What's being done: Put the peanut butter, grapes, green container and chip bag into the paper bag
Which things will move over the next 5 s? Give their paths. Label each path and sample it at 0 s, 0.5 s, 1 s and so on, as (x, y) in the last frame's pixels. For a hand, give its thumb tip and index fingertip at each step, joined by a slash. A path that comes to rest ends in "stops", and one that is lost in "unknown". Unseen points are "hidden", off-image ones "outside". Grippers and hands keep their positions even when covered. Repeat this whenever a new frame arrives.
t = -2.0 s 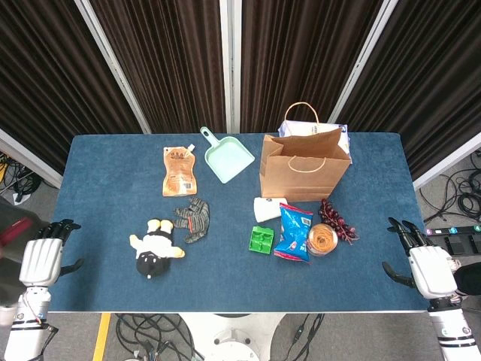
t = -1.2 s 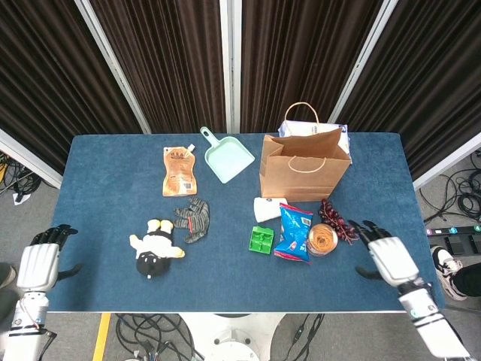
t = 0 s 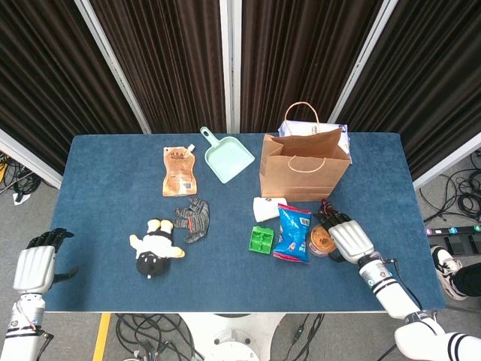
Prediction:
clear jar with orange contents: (322, 241) (320, 240) (321, 220) (320, 168) (314, 165) (321, 185) (340, 141) (319, 130) (317, 142) (318, 150) (320, 153)
right robot hand: (329, 254)/(313, 215) (325, 255)/(313, 219) (326, 237)/(313, 201) (325, 187)/(313, 146) (319, 183)/(305, 141) (329, 206)/(312, 160) (343, 162)/(335, 116) (325, 149)/(319, 109) (321, 160)/(311, 122) (322, 168)/(308, 130) (325, 170)/(310, 123)

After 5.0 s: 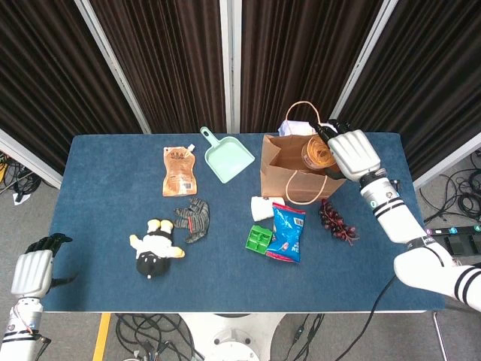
bunch of dark red grapes: (336, 222) (336, 222) (336, 222) (336, 222) (333, 223) (328, 226) (346, 206) (337, 144) (319, 146) (321, 172) (332, 166)
right robot hand: (325, 170)/(310, 123) (328, 162)/(315, 121) (350, 194)/(339, 149) (355, 239)/(340, 199) (344, 243)/(331, 209) (337, 234)/(328, 214) (353, 217)/(344, 199) (346, 163)/(337, 140) (333, 162)/(319, 139) (340, 188)/(322, 163) (356, 181)/(337, 157)

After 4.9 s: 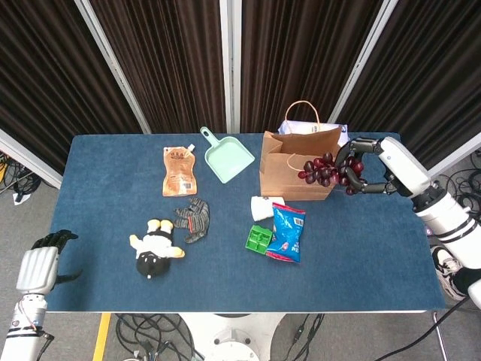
bunch of dark red grapes: (331, 172) (333, 139) (328, 138) (319, 141) hidden hidden hidden hidden hidden hidden hidden
right robot hand: (358, 189)/(337, 163) (347, 152)/(333, 131) (336, 151)/(323, 131) (328, 154)/(314, 128) (326, 154)/(318, 117) (334, 200)/(324, 156) (321, 234)/(303, 196) (287, 246)/(261, 214) (265, 252)/(232, 220) (266, 256)/(235, 228) (261, 256)/(235, 234)

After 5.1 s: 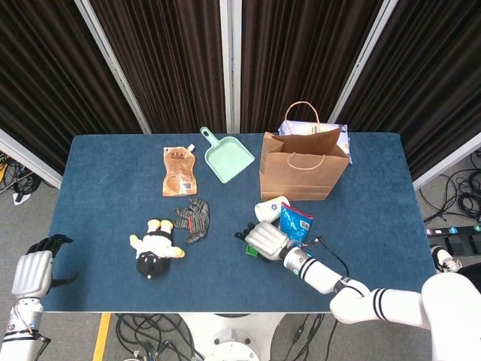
green plastic container: (258, 243) (260, 244) (259, 244) (251, 242) (252, 231) (287, 188) (325, 142) (322, 131) (318, 143) (311, 155) (294, 159)
right robot hand: (260, 256)/(235, 235) (266, 256)/(237, 229) (267, 255)/(239, 229) (259, 254)/(237, 232) (258, 246)/(239, 220) (288, 208)/(274, 175) (321, 162)/(314, 125) (319, 149)/(311, 116) (314, 160)/(307, 128) (316, 169)/(309, 133) (322, 177)/(314, 126)

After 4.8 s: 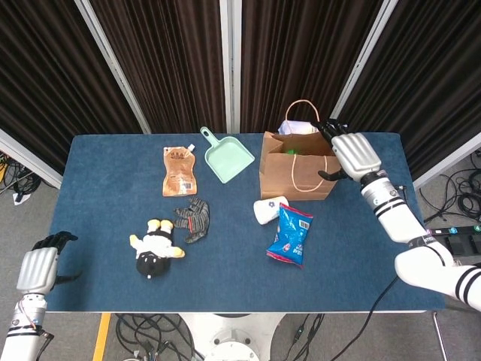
blue chip bag: (291, 235) (291, 235) (291, 235) (291, 235) (290, 235) (285, 240) (281, 242) (287, 234) (302, 203) (319, 147) (328, 131)
right robot hand: (319, 172)/(311, 123) (328, 185)/(319, 132) (337, 245)/(319, 204) (321, 247)/(304, 205) (307, 246)/(290, 205) (297, 246)/(283, 205) (291, 242)/(282, 210) (298, 233)/(288, 207) (317, 208)/(308, 179) (335, 156)/(334, 123) (342, 135)/(339, 103)

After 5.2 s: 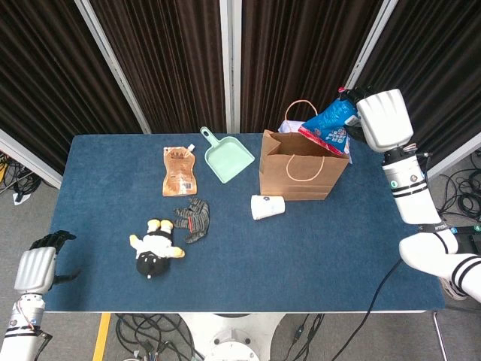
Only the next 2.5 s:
blue chip bag: (331, 125) (316, 132) (323, 144) (309, 151) (316, 152) (316, 152)
right robot hand: (345, 126)/(340, 95) (331, 137)/(322, 108) (340, 152)/(331, 123) (337, 156)/(328, 118) (349, 173)/(342, 131) (375, 235)/(366, 207)

